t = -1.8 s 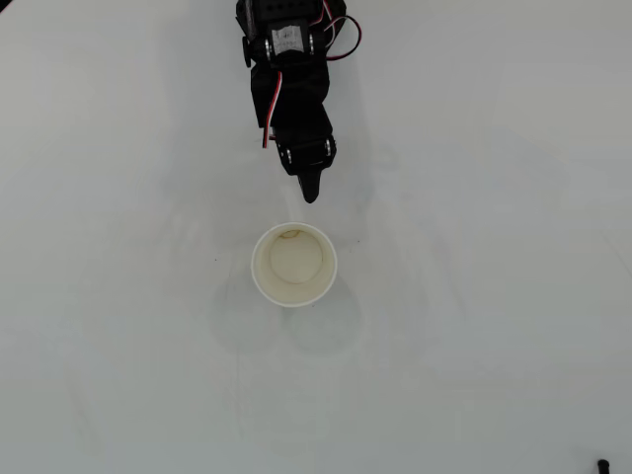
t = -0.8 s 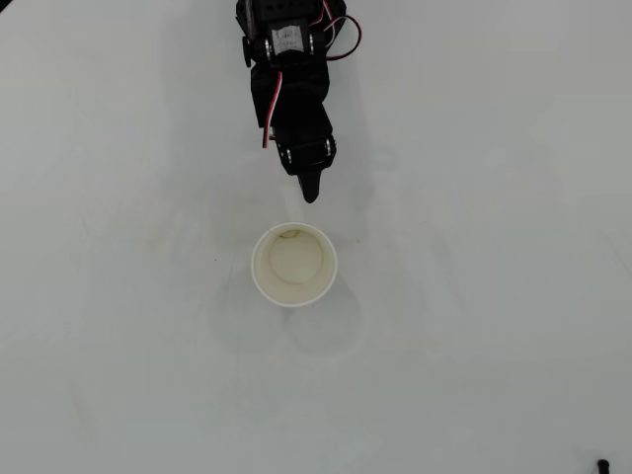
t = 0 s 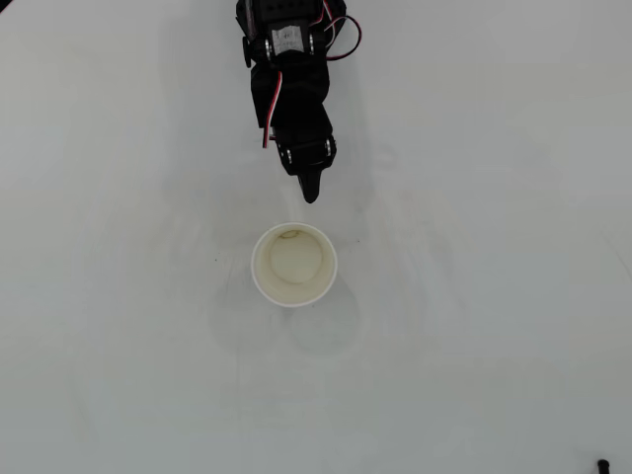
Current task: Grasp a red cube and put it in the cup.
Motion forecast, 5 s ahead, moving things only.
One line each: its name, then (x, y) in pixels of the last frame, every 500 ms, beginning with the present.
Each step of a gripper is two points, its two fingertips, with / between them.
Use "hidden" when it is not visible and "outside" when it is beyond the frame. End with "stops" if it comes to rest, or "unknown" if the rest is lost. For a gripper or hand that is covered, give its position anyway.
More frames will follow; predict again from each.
gripper: (309, 195)/(309, 195) (310, 198)/(310, 198) (312, 205)/(312, 205) (294, 206)/(294, 206) (275, 201)/(318, 198) (263, 203)/(306, 201) (262, 203)/(305, 203) (300, 197)/(341, 187) (307, 182)/(347, 169) (297, 156)/(336, 145) (289, 143)/(329, 134)

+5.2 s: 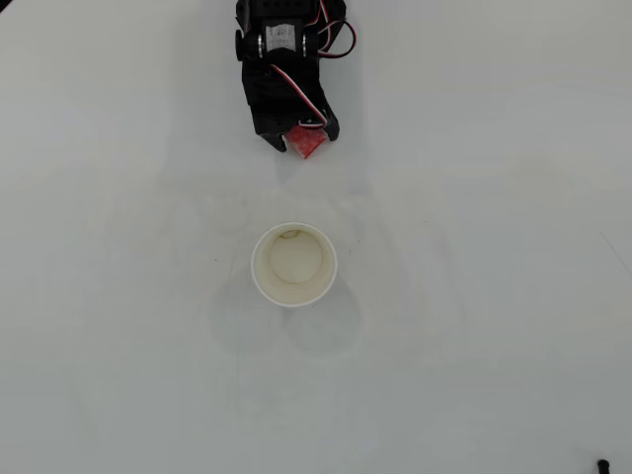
red cube: (305, 139) (300, 152) (296, 182) (293, 199) (284, 176) (258, 175) (250, 211) (273, 231) (284, 225) (285, 215) (282, 233)
gripper: (287, 143)/(326, 134) (284, 143)/(304, 139) (287, 180)/(305, 176) (284, 220)/(302, 218) (276, 188)/(294, 186) (250, 170)/(267, 171) (234, 233)/(253, 235) (263, 256)/(283, 256) (276, 247)/(295, 245) (276, 239)/(295, 238) (272, 259)/(292, 259)

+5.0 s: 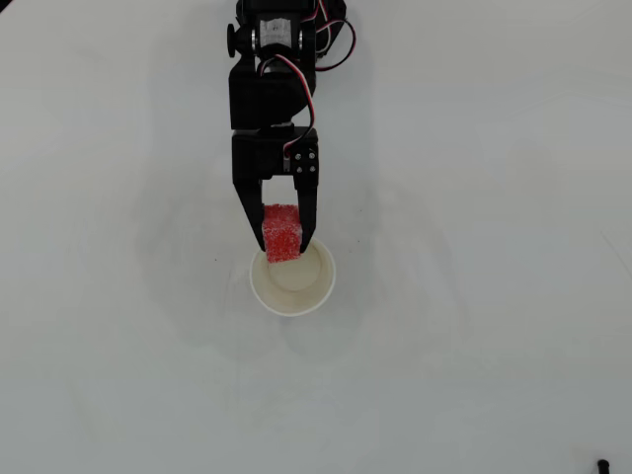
red cube: (282, 233) (282, 245) (286, 256) (289, 262) (290, 267) (292, 272) stops
gripper: (272, 259)/(292, 259) (272, 270)/(293, 269) (279, 285)/(299, 284) (280, 285)/(300, 284) (279, 284)/(346, 280) (268, 273)/(334, 275) (263, 235)/(265, 235) (294, 224)/(295, 225) (318, 199)/(318, 199) (315, 193)/(315, 193) (306, 194)/(306, 194)

